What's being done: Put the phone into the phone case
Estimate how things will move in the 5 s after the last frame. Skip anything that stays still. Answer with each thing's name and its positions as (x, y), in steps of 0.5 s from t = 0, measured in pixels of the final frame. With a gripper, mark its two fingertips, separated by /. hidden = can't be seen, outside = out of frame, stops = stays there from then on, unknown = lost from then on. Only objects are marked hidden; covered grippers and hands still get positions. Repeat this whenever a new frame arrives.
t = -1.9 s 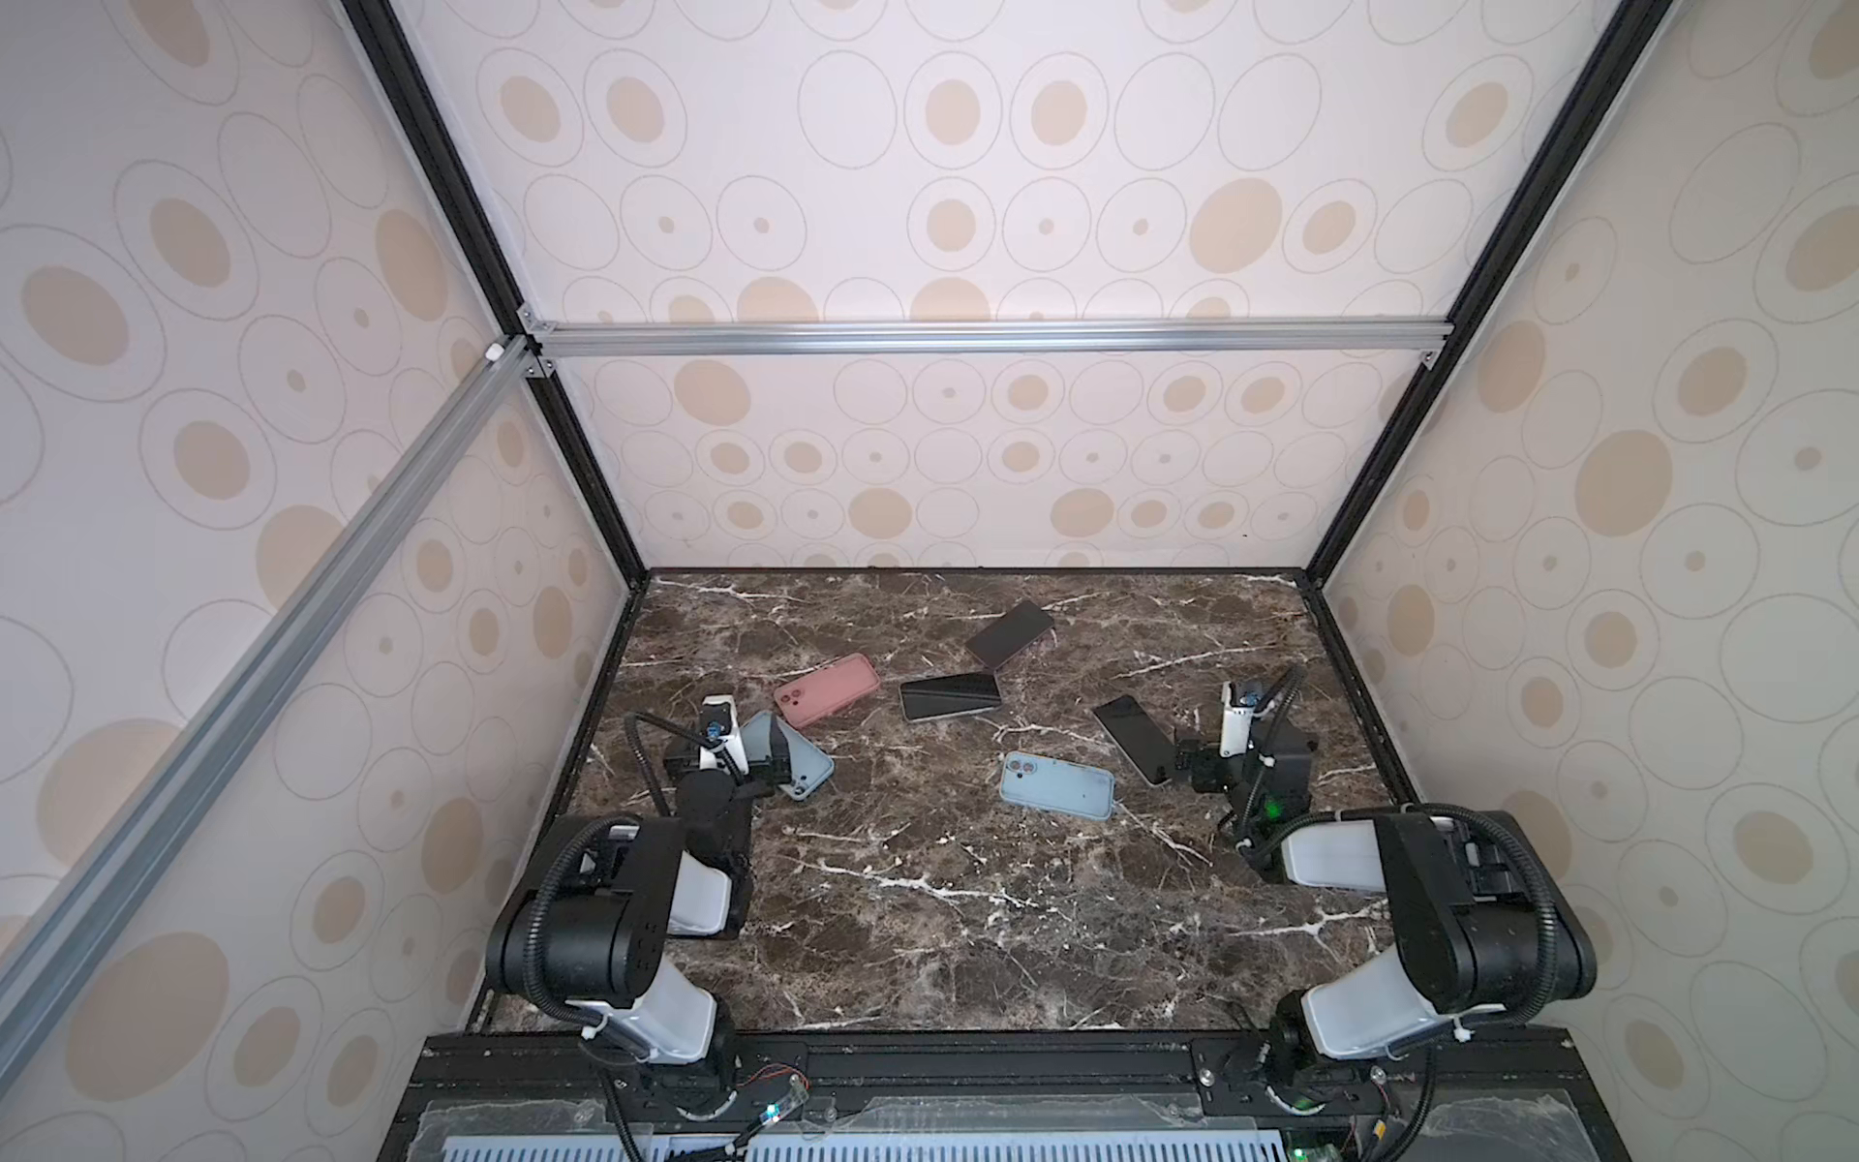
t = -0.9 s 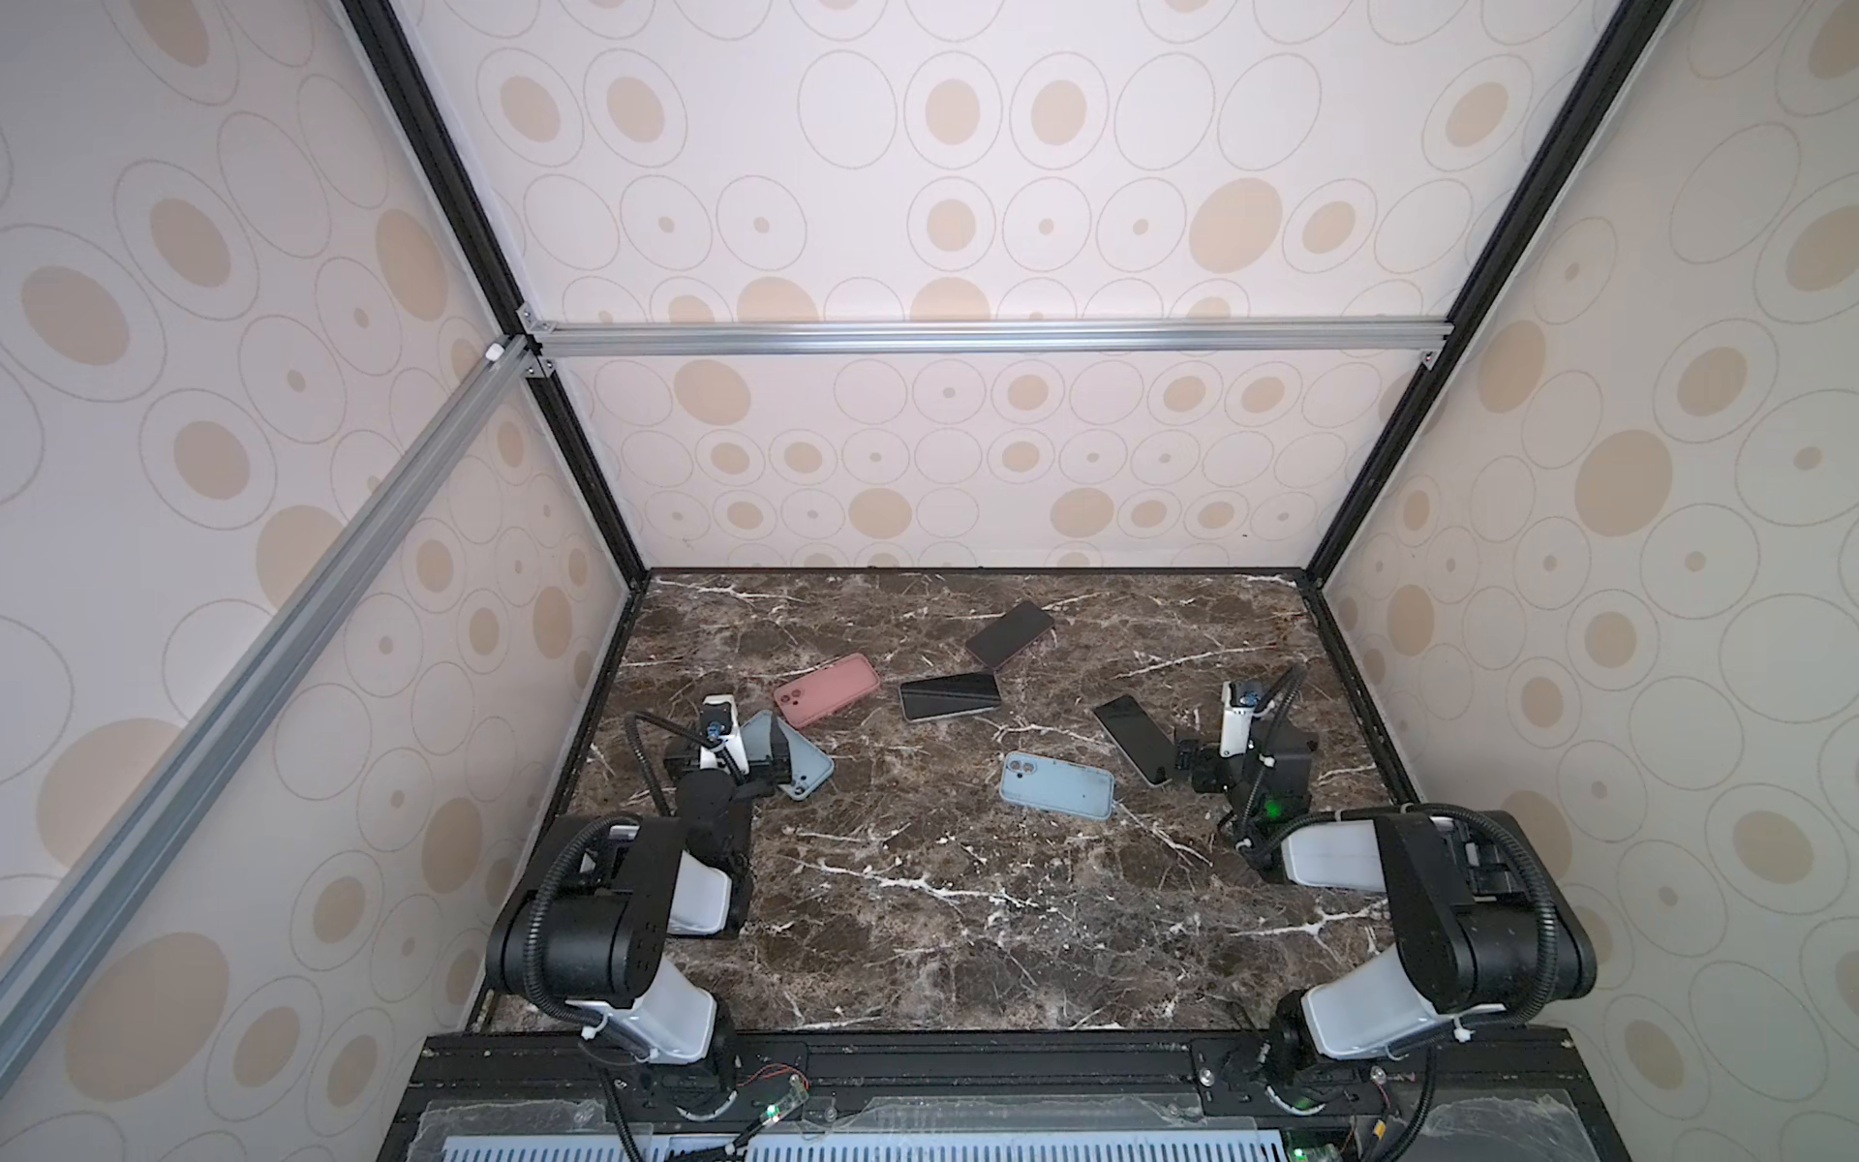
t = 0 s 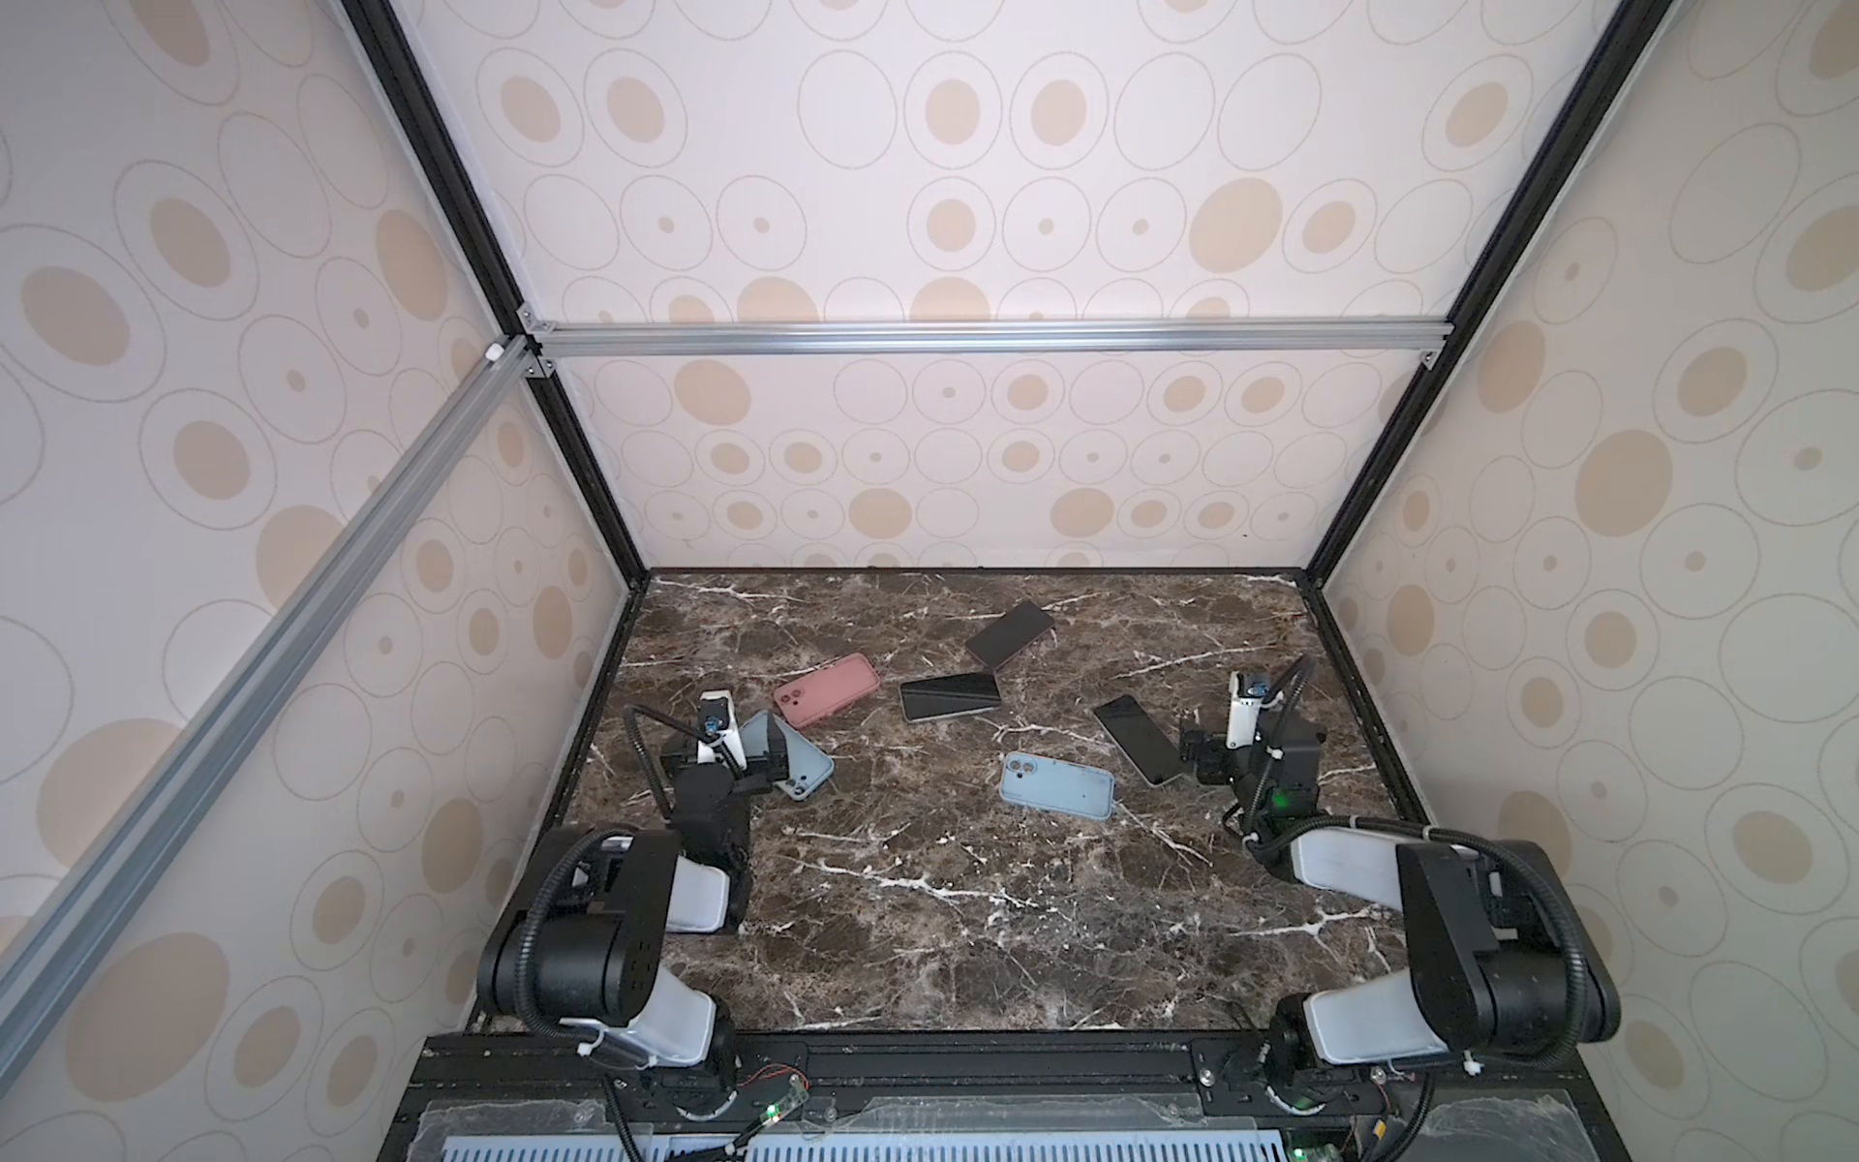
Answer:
light blue phone case: (1057, 787) (1057, 787) (1057, 787) (1057, 787) (1056, 787) (1043, 784) (1020, 781) (1005, 778) (991, 775) stops
robot's left gripper: (689, 722)/(766, 715) (710, 683)/(787, 676) (809, 687)/(880, 690) (861, 738)/(921, 742) (898, 755)/(943, 758) (925, 780)/(956, 780) (928, 787)/(954, 786) (930, 778)/(952, 777) (925, 775)/(945, 774) (902, 777)/(941, 776) (869, 740)/(934, 750)
robot's right gripper: (1184, 723)/(1255, 723) (1187, 701)/(1259, 703) (1146, 752)/(1204, 752) (1118, 785)/(1152, 791) (1103, 791)/(1125, 797) (1085, 792)/(1100, 796) (1061, 781)/(1076, 784) (1034, 769)/(1048, 771) (1019, 769)/(1033, 771) (1019, 754)/(1067, 751) (1089, 729)/(1151, 708)

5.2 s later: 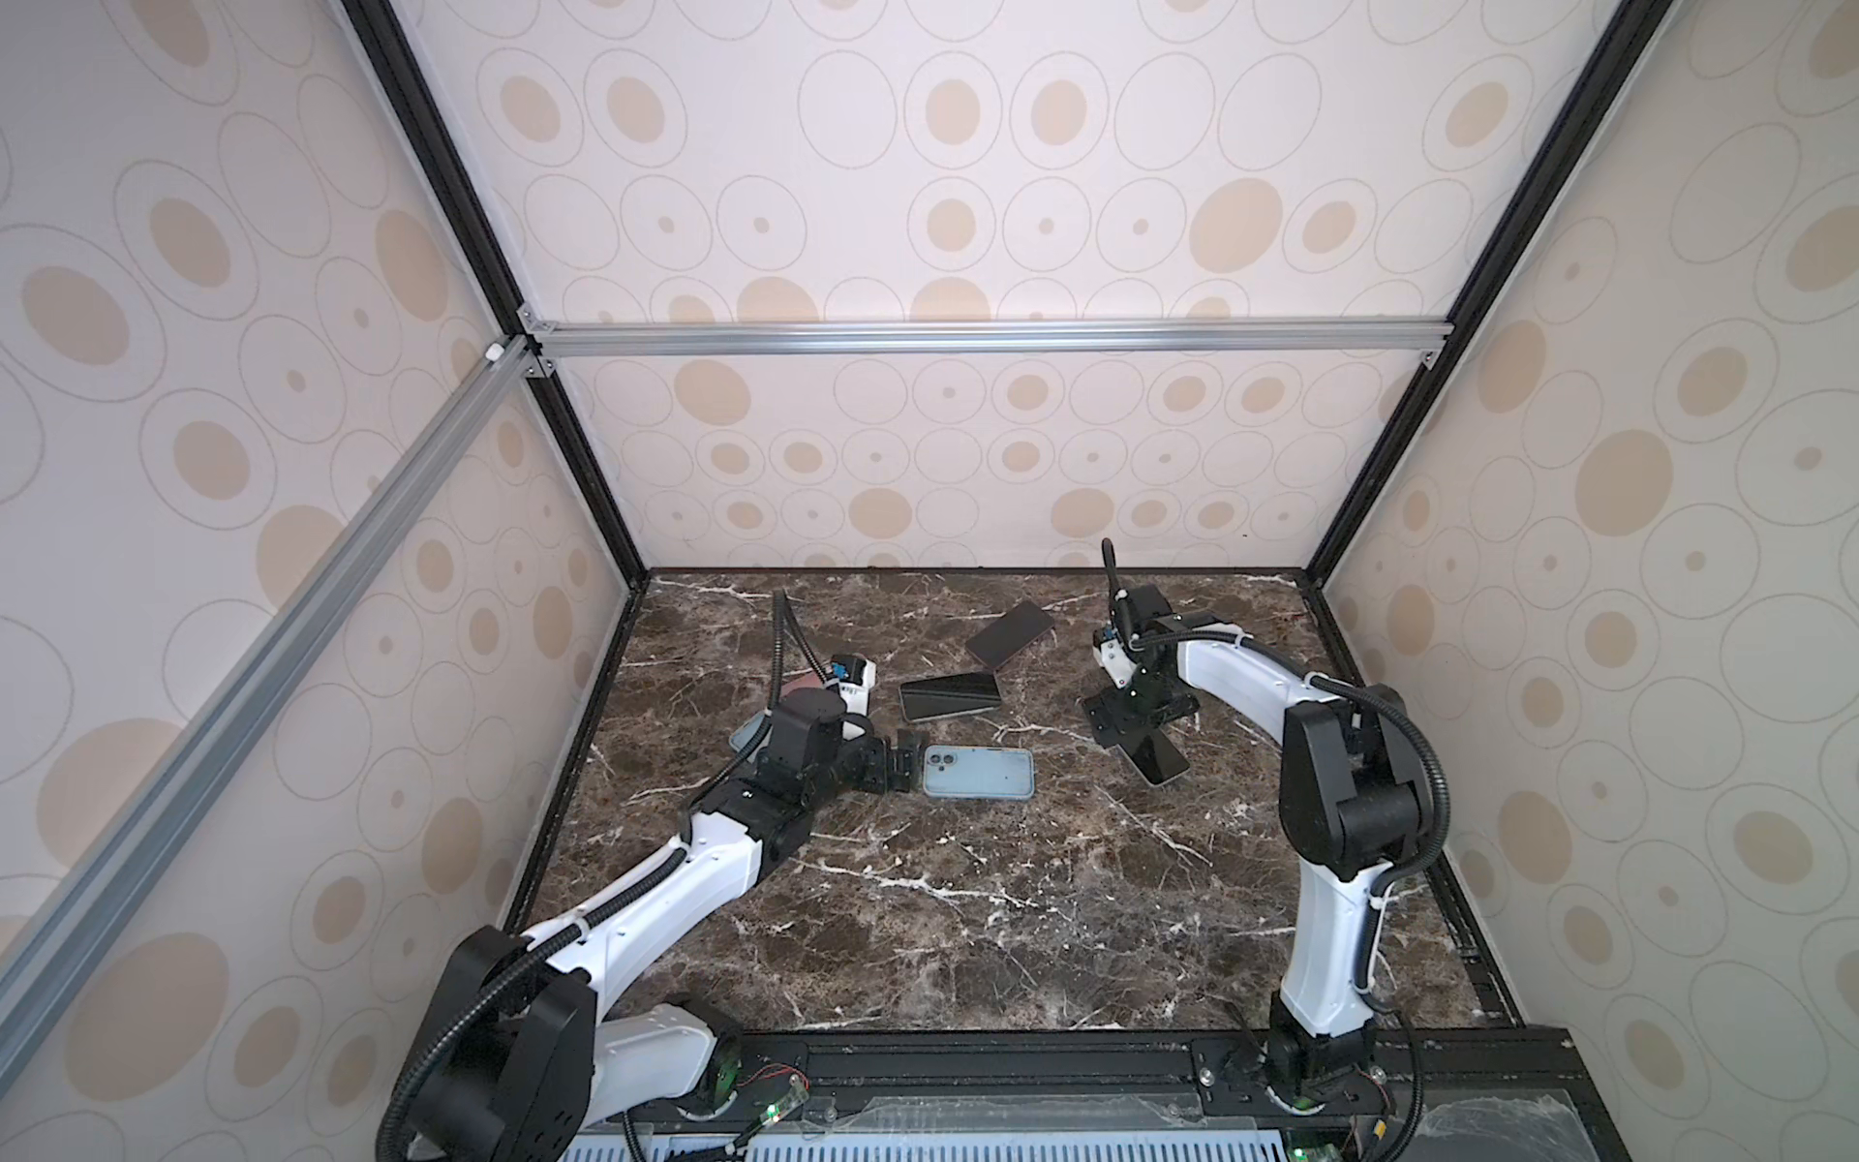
black phone: (1139, 738) (1139, 738) (1139, 738) (1139, 738) (1139, 738) (1122, 723) (1105, 709) (1084, 697) (1054, 688) (1025, 680) (1022, 683)
robot's left gripper: (858, 726)/(926, 738) (827, 726)/(900, 736) (818, 725)/(892, 733) (817, 725)/(892, 734) (819, 728)/(893, 736) (818, 725)/(892, 733) (833, 728)/(903, 738) (875, 722)/(934, 738) (923, 724)/(966, 749) (957, 725)/(992, 745) (991, 714)/(1018, 727)
robot's right gripper: (1098, 739)/(1157, 717) (1111, 748)/(1168, 727) (1111, 747)/(1164, 733) (1115, 747)/(1165, 735) (1116, 753)/(1165, 738) (1116, 752)/(1159, 741) (1093, 727)/(1136, 725) (1055, 700)/(1095, 699) (1012, 687)/(1052, 688) stops

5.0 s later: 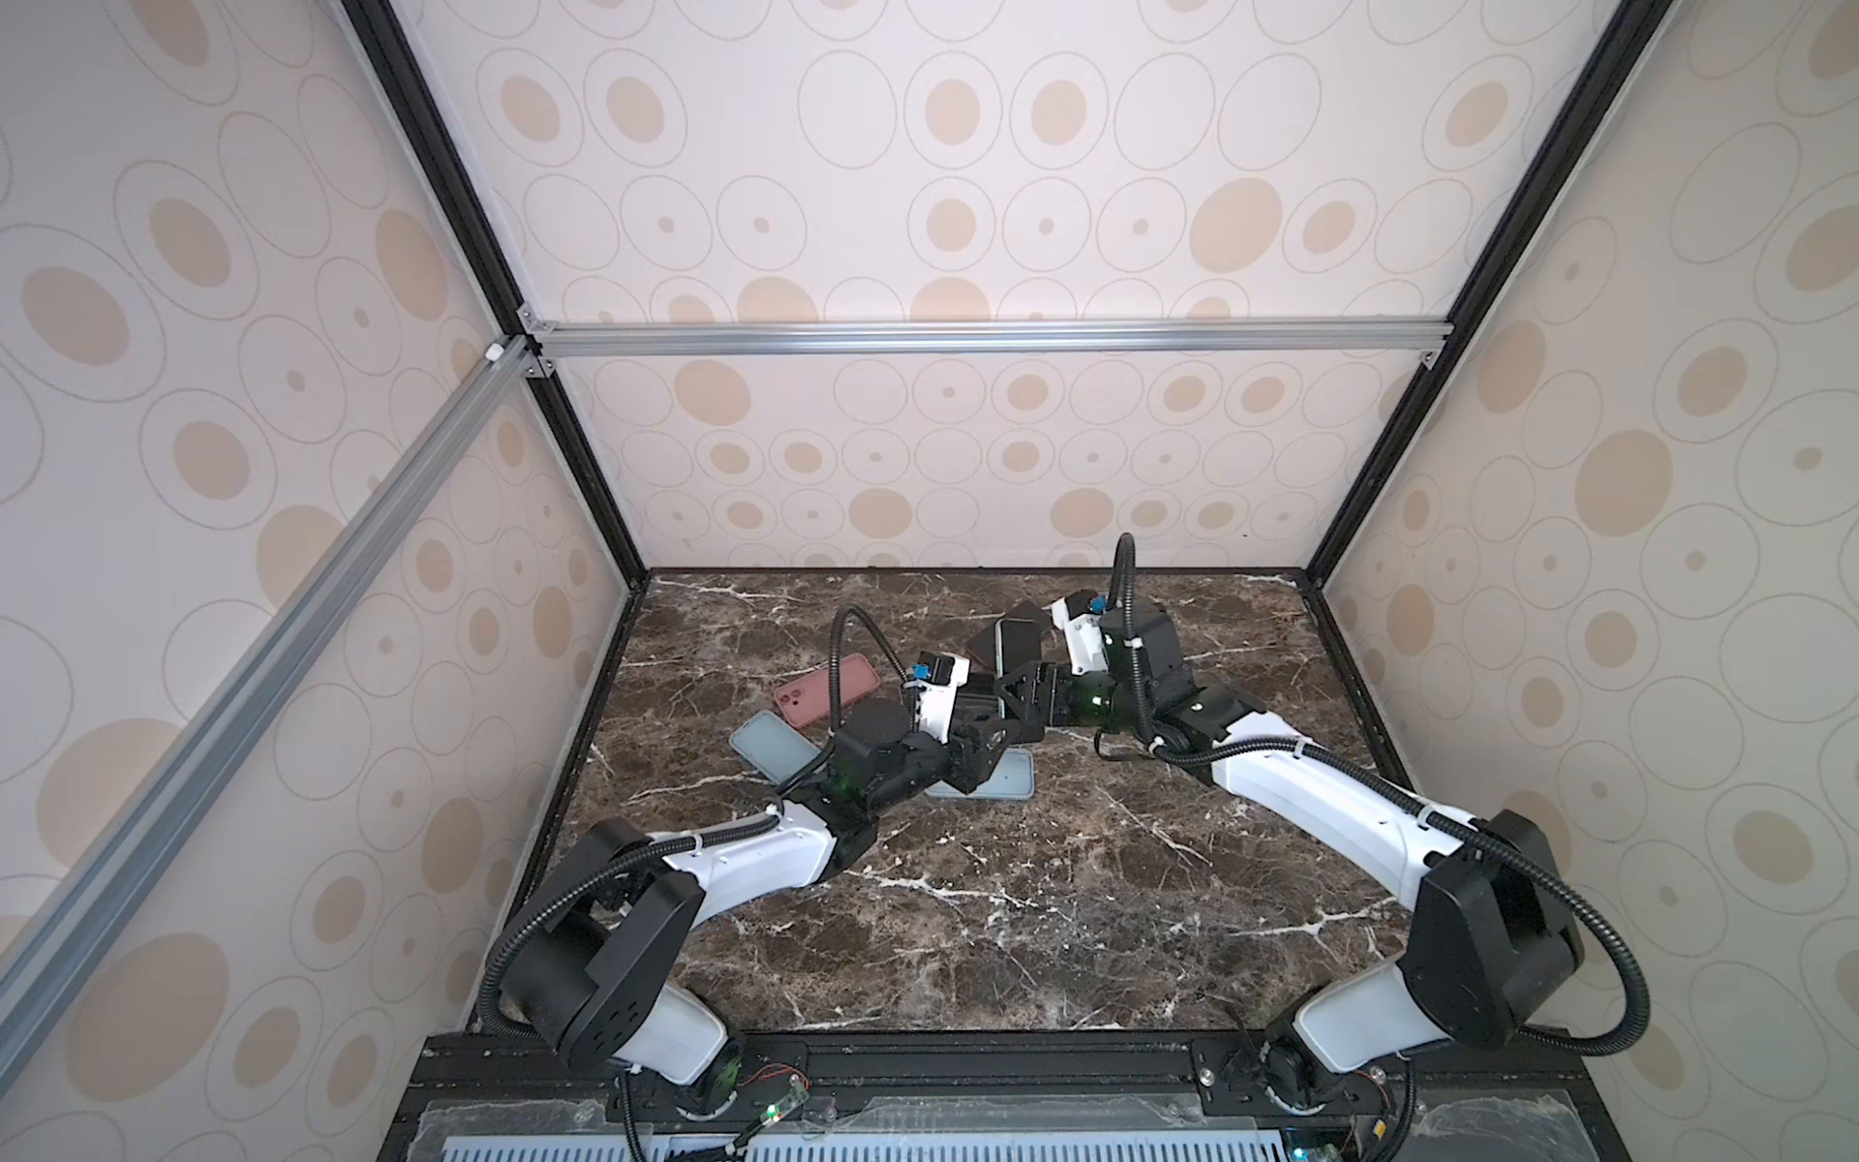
black phone: (1022, 683) (1025, 677) (1031, 678) (1037, 679) (1035, 679) (1027, 693) (1025, 731) (1025, 760) (1025, 771) (1023, 760) (1020, 745)
robot's left gripper: (991, 714)/(1018, 727) (1006, 708)/(1026, 716) (1017, 716)/(1028, 720) (1020, 718)/(1026, 720) (1034, 737)/(1039, 739) (1002, 742)/(1006, 746) (989, 775)/(992, 779) (979, 801)/(981, 807) (977, 807)/(979, 812) (968, 800)/(971, 808) (907, 723)/(943, 744)
robot's right gripper: (999, 685)/(1039, 687) (1001, 679)/(1041, 681) (1004, 672)/(1045, 673) (1009, 674)/(1051, 675) (1062, 683)/(1127, 667) (1100, 689)/(1128, 673) (1086, 684)/(1090, 670) (1062, 732)/(1063, 724) (1067, 741)/(1067, 733) (1059, 738)/(1058, 734) (1047, 725)/(1049, 724)

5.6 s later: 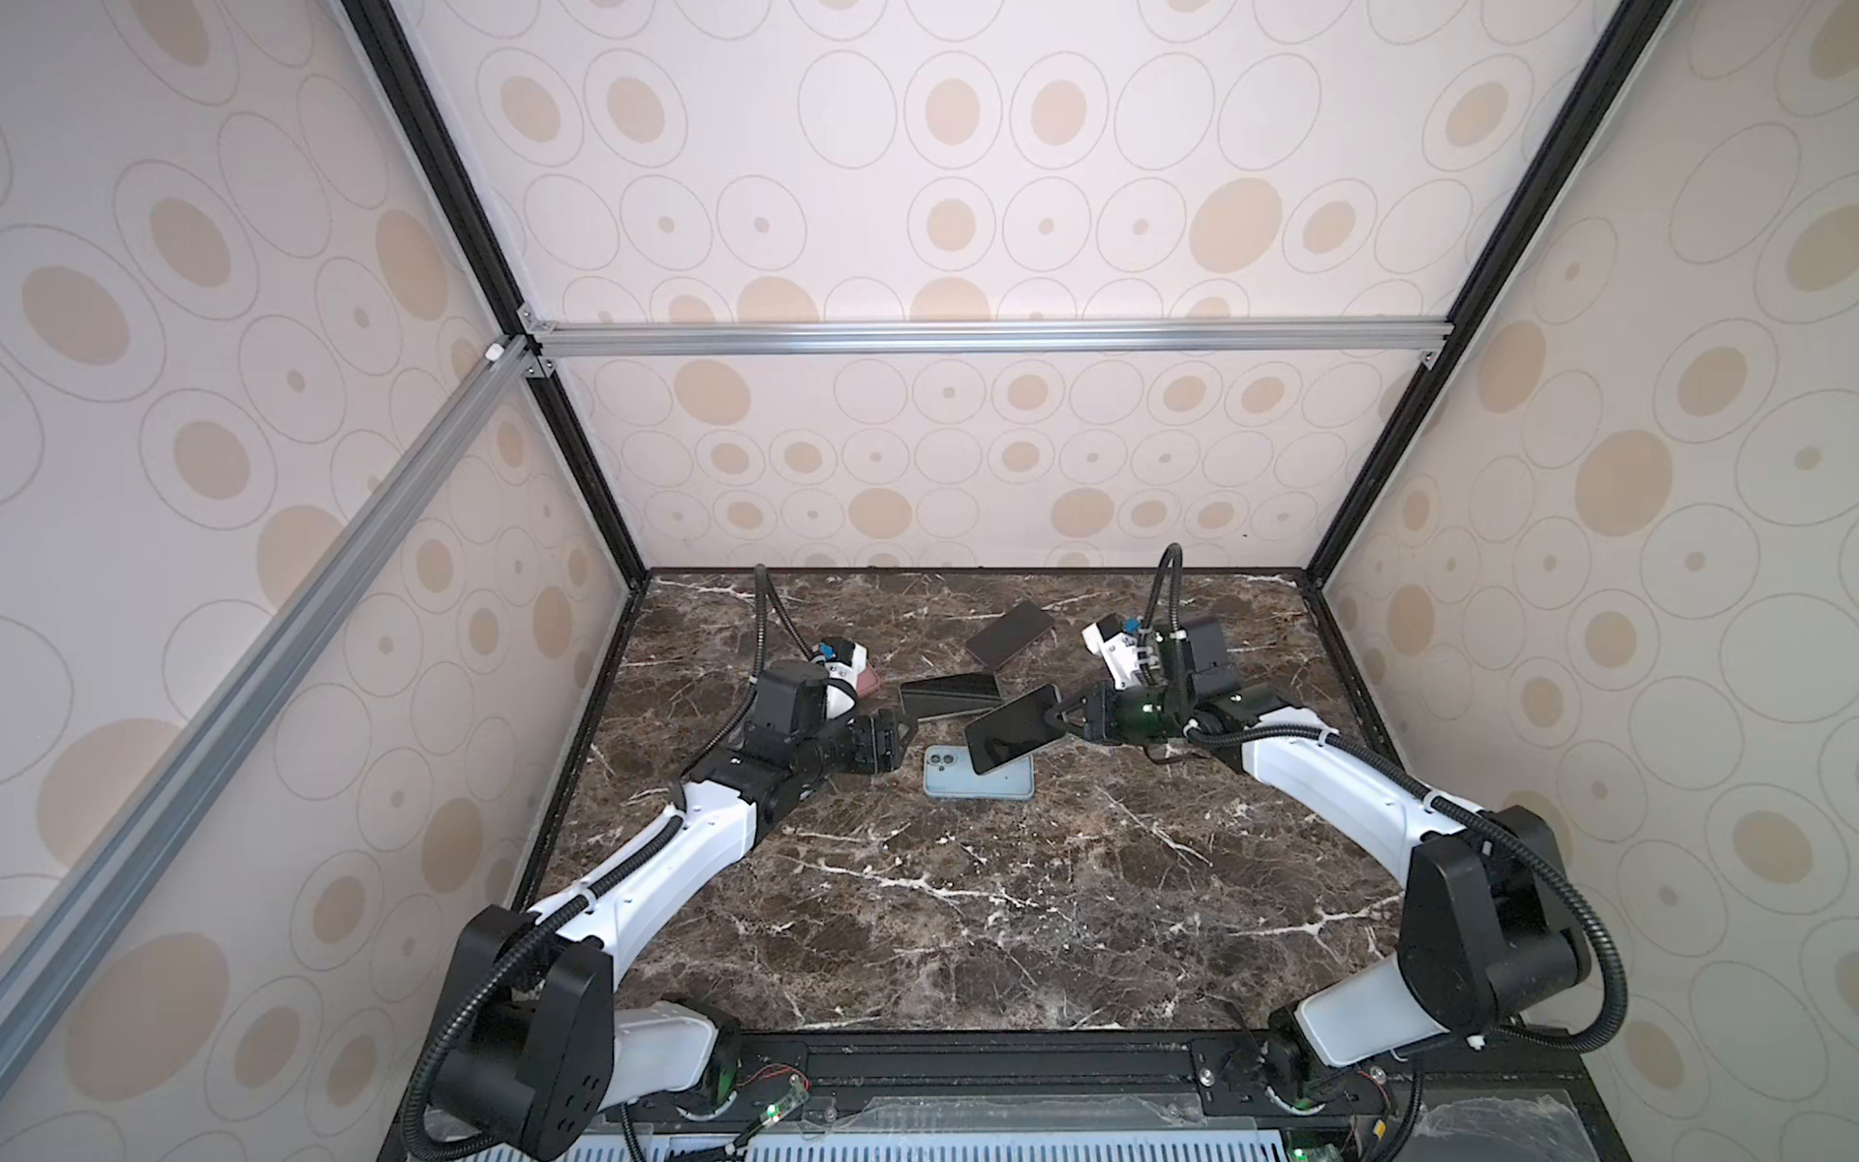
black phone: (1017, 726) (1012, 730) (999, 738) (989, 750) (982, 752) stops
robot's left gripper: (866, 723)/(913, 724) (883, 742)/(923, 740) (897, 763)/(931, 759) (910, 770)/(939, 767) stops
robot's right gripper: (1049, 716)/(1052, 717) (1046, 713)/(1049, 715) (1030, 732)/(1033, 734) (1022, 741)/(1024, 744) (1015, 744)/(1018, 747) (1005, 744)/(1007, 746) (1000, 740)/(1003, 742) (1003, 751)/(1013, 755) (1007, 765)/(1024, 769) (1011, 769)/(1036, 771) (1026, 774)/(1046, 773)

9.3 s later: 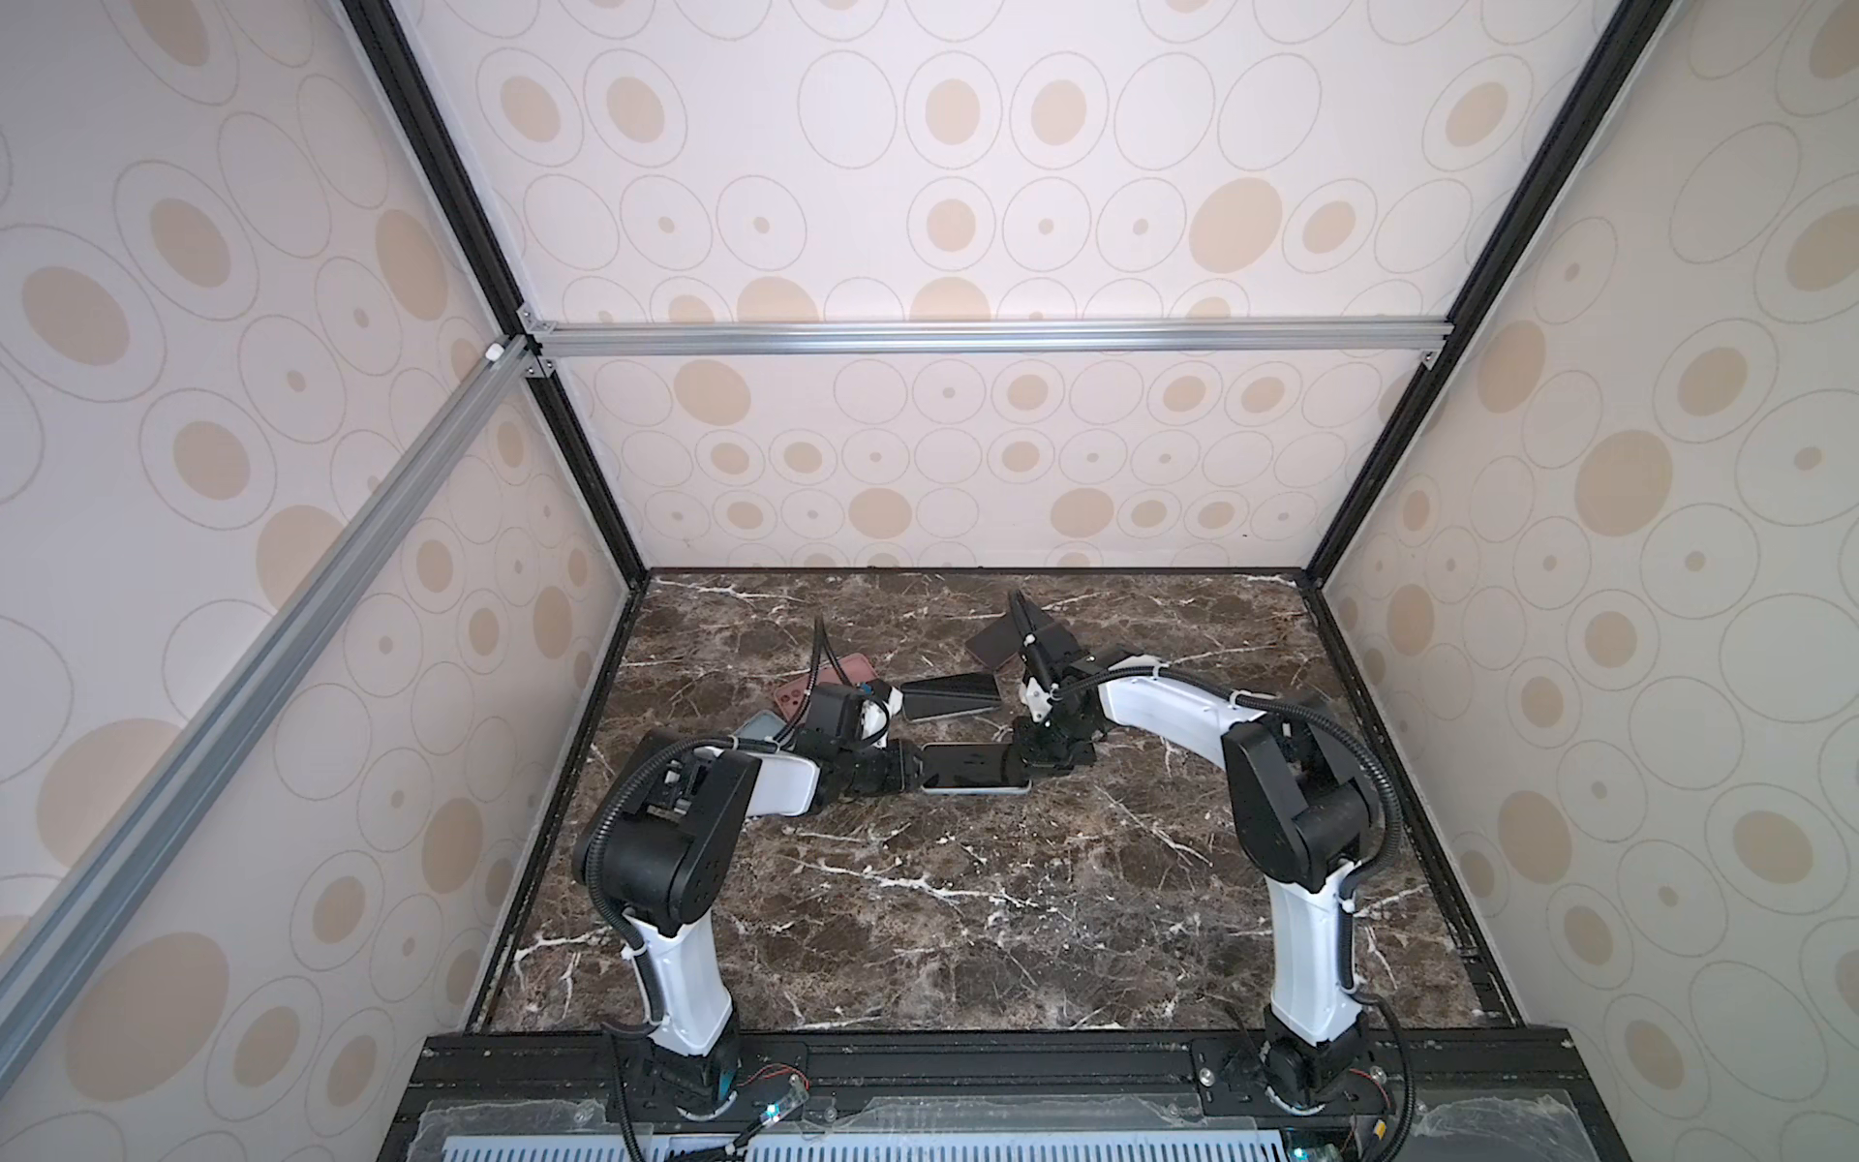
light blue phone case: (976, 770) (973, 767) (973, 767) (966, 769) (972, 770) (974, 784) (971, 809) stops
black phone: (976, 764) (973, 764) (973, 764) (966, 766) (972, 767) (974, 781) (971, 806) stops
robot's left gripper: (923, 772)/(939, 770) (923, 771)/(938, 768) (922, 771)/(938, 769) (921, 772)/(944, 770) (918, 764)/(941, 763) (920, 780)/(934, 780) (907, 816)/(931, 815) (911, 793)/(932, 792) stops
robot's right gripper: (1023, 784)/(1029, 784) (1021, 784)/(1028, 783) (1015, 782)/(1029, 781) (1013, 786)/(1035, 785) (1013, 770)/(1038, 771) (1014, 784)/(1027, 785) (1018, 820)/(1042, 820) (1017, 785)/(1035, 783) (1019, 793)/(1032, 792) stops

